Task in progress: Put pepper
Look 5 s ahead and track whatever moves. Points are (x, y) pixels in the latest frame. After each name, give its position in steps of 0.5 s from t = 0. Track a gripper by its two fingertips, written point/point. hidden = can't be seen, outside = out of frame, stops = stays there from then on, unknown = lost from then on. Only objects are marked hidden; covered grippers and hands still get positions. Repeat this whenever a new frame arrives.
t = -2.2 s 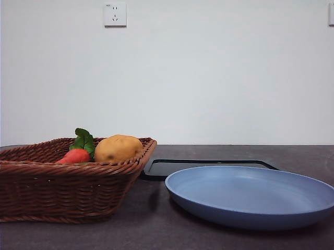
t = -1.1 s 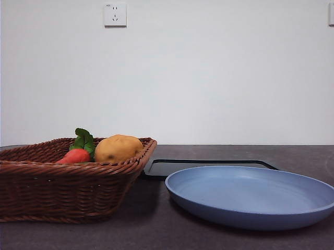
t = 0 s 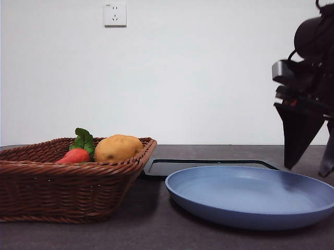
blue plate: (251, 197) (251, 197) (252, 187) (258, 114) (262, 49) (263, 43) (266, 39) (269, 37) (254, 79) (213, 112) (193, 118)
green pepper: hidden hidden hidden hidden hidden hidden hidden (73, 122) (91, 54) (134, 60) (161, 101)
left gripper: outside outside outside outside (91, 141)/(67, 143) (91, 186)/(73, 181) (80, 192)/(68, 187) (79, 155)/(67, 151) (105, 64)/(92, 71) (147, 70)/(134, 80) (172, 106)/(152, 111)
right gripper: (288, 169)/(323, 176) (295, 188)/(321, 191) (305, 177)/(313, 178) (317, 99)/(324, 101) (328, 40)/(333, 43) (331, 35)/(333, 38) (333, 30)/(333, 33) (333, 28)/(333, 31) (316, 70)/(320, 73) (276, 103)/(282, 105) (259, 107)/(265, 110)

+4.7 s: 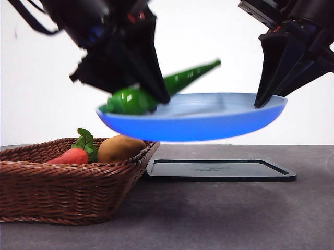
blue plate: (192, 117) (194, 118) (202, 126) (228, 129) (222, 151) (221, 160) stops
green pepper: (156, 91) (164, 106) (161, 111) (204, 122) (209, 147) (207, 155) stops
left gripper: (166, 102)/(151, 111) (176, 107)/(152, 110) (193, 64)/(173, 81) outside outside outside outside outside outside outside outside
right gripper: (258, 107)/(264, 109) (260, 107)/(265, 110) (269, 116)/(275, 118) (283, 125)/(288, 127) (266, 148)/(272, 150) (261, 156)/(273, 162) (281, 68)/(297, 77) outside outside outside outside

